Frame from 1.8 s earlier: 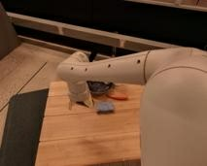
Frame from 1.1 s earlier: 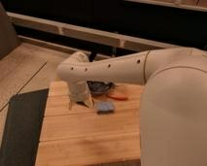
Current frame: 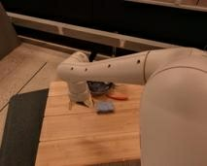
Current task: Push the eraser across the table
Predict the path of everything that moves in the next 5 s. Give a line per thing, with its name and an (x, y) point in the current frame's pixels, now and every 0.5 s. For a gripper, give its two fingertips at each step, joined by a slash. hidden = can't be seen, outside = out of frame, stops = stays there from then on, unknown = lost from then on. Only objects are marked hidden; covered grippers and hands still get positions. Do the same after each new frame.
black rectangular eraser: (84, 101) (84, 101) (84, 101) (84, 101) (84, 101) (84, 101) (84, 101) (84, 101) (83, 101) (77, 101) (69, 100)
robot's right gripper: (72, 110)/(92, 107) (72, 106)/(92, 103) (73, 97)/(92, 94) (76, 93)/(95, 91) (77, 96)/(94, 94) (78, 97)/(94, 95) (77, 101)/(93, 99) (77, 98)/(93, 95) (78, 100)/(93, 99) (73, 99)/(89, 99) (59, 99)/(75, 100)

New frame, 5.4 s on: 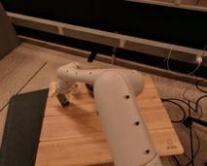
black rectangular eraser: (63, 99) (62, 100) (62, 100) (61, 100) (53, 100) (47, 100) (47, 100) (47, 100) (47, 101) (45, 103) (43, 105)
robot's right gripper: (52, 97)/(68, 99) (52, 97)/(68, 99) (53, 96)/(69, 96) (47, 100)/(63, 99) (32, 97)/(49, 96) (17, 87)/(34, 86) (40, 90)/(56, 88) (52, 102)/(68, 100) (38, 101)/(55, 99) (31, 100)/(48, 97) (24, 95)/(41, 94)

